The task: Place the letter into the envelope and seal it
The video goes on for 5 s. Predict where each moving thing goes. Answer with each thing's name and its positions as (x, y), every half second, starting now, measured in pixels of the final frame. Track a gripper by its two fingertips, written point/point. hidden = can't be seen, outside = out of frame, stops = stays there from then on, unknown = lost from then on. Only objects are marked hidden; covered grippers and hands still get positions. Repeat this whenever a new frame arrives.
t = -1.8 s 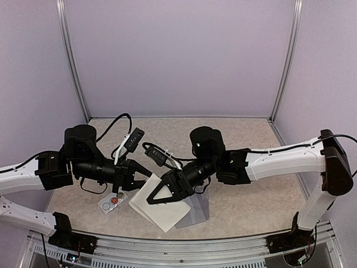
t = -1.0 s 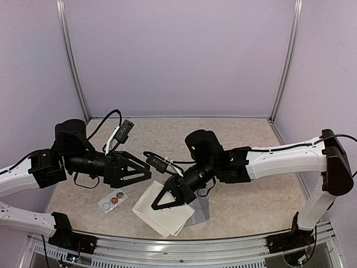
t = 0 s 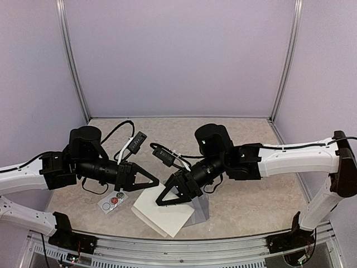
folded cream letter: (163, 209) (160, 209) (157, 206) (159, 206) (163, 210) (163, 180) (160, 150) (155, 130) (176, 137) (203, 172) (207, 193)
robot's left gripper: (158, 182)/(158, 182) (155, 182)/(155, 182) (151, 178)/(151, 178) (144, 169)/(149, 176) (160, 193)/(162, 197) (160, 179)/(160, 179) (133, 120)/(133, 120) (134, 118)/(134, 118) (146, 146)/(152, 140) (161, 199)/(172, 193) (166, 210)/(175, 206)
robot's right gripper: (158, 202)/(157, 199) (166, 203)/(165, 201) (176, 203)/(176, 203) (179, 202)/(179, 202) (180, 205)/(180, 205) (184, 176)/(192, 169) (170, 145)/(177, 145) (155, 128)/(156, 128) (182, 132)/(182, 132) (210, 181)/(210, 181) (213, 195)/(213, 195)

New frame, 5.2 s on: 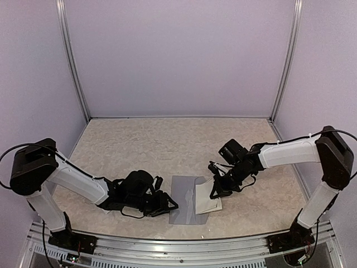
folded cream letter: (206, 197) (202, 198) (200, 198) (198, 198) (201, 199) (202, 202) (199, 202) (198, 202) (195, 203) (192, 204) (189, 204)
grey envelope: (190, 200) (189, 200) (191, 201) (193, 202) (196, 202) (196, 203) (193, 204) (188, 205) stops
robot's left gripper: (170, 210)/(177, 207) (173, 210)/(179, 207) (174, 210)/(179, 208) (173, 211)/(180, 208) (174, 208)/(181, 205) (179, 207)/(182, 206) (175, 209)/(175, 209) (172, 209)/(172, 209) stops
robot's right gripper: (211, 197)/(212, 197) (204, 199)/(205, 199) (197, 199)/(198, 199) (194, 196)/(203, 197) (206, 196)/(208, 196) (207, 200)/(207, 200) (204, 199)/(204, 199) (205, 199)/(205, 199) (198, 201)/(198, 201) (200, 206)/(201, 207) (195, 209)/(195, 209)

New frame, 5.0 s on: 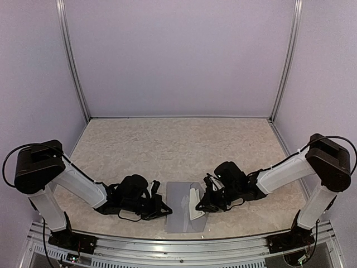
folded cream letter: (189, 204) (188, 204) (191, 204) (189, 204) (188, 202) (194, 200) (185, 202) (179, 203) (179, 196) (180, 180) (184, 172)
grey envelope: (186, 207) (186, 207) (187, 207) (186, 207) (186, 207) (185, 207) (185, 209) (184, 207) (183, 201) (183, 185) (188, 178)
robot's left gripper: (171, 212)/(172, 212) (171, 212)/(171, 212) (171, 212)/(171, 212) (171, 213)/(172, 212) (171, 213)/(171, 213) (170, 212)/(170, 212) (170, 214)/(170, 214) (170, 216)/(174, 212) (170, 209)/(170, 209) (167, 195)/(167, 195) (170, 189)/(170, 189)
robot's right gripper: (196, 209)/(196, 209) (195, 208)/(195, 208) (199, 208)/(199, 208) (194, 208)/(194, 208) (194, 207)/(194, 207) (202, 203)/(202, 203) (192, 207)/(192, 207) (182, 206)/(182, 206) (181, 201)/(184, 202) (203, 169)/(211, 174) (210, 173)/(215, 175)

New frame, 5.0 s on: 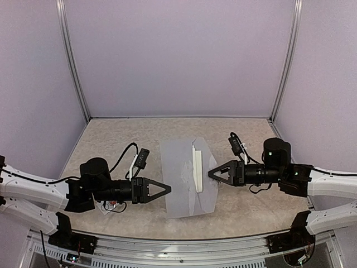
folded cream letter: (184, 171) (182, 178) (181, 176) (184, 179) (185, 182) (181, 180) (182, 182) (183, 184) hidden hidden hidden
grey envelope: (188, 178) (185, 184) (185, 182) (188, 185) (186, 187) (183, 185) (183, 187) (183, 190) (182, 193) (189, 198) (195, 202)
robot's left gripper: (170, 189)/(170, 189) (177, 189)/(178, 189) (176, 189)/(176, 189) (179, 192)/(179, 192) (180, 194)/(180, 194) (178, 191)/(178, 191) (175, 194)/(176, 194) (179, 198)/(179, 198) (181, 200)/(181, 200) (176, 194)/(180, 195) (127, 193)/(142, 188)
robot's right gripper: (209, 174)/(214, 175) (204, 181)/(204, 181) (222, 163)/(229, 169) (207, 181)/(209, 182) (190, 189)/(190, 189) (182, 183)/(186, 184) (217, 166)/(223, 173) (206, 181)/(210, 183) (192, 189)/(193, 189) (190, 187)/(190, 187) (200, 197)/(200, 197)

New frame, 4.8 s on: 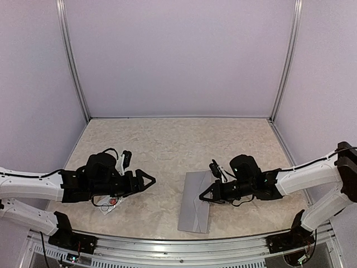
robot's left gripper: (142, 186)/(155, 181) (115, 195)/(128, 194) (114, 193)/(123, 194) (115, 194)/(122, 195) (117, 194)/(123, 195) (119, 194)/(119, 194) (116, 189)/(116, 189) (122, 183)/(122, 183) (112, 186)/(121, 186) (113, 191)/(123, 192) (115, 193)/(122, 194)

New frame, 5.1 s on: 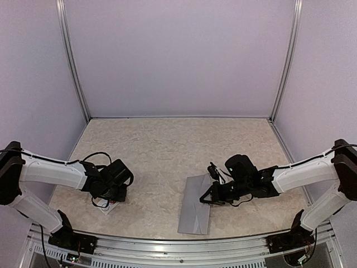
white sheet of round seal stickers: (111, 202) (109, 202) (108, 202) (110, 200) (114, 200) (115, 200) (120, 202) (133, 207) (144, 212) stops
robot's left gripper: (115, 193)/(122, 194) (116, 193)/(119, 194) (116, 193)/(116, 193) (115, 186)/(115, 186) (124, 183)/(124, 183) (107, 189)/(112, 187) (113, 196)/(114, 195) (135, 204)/(136, 204) (139, 199)/(141, 198) (137, 210)/(137, 210) (138, 212)/(138, 212)
robot's right gripper: (201, 200)/(201, 200) (201, 200)/(201, 200) (201, 200)/(201, 200) (201, 201)/(201, 201) (205, 195)/(217, 197) (196, 181)/(204, 181) (163, 185)/(168, 185) (164, 189)/(169, 190) (160, 201)/(165, 202) (157, 209)/(160, 210) (154, 209)/(157, 210)

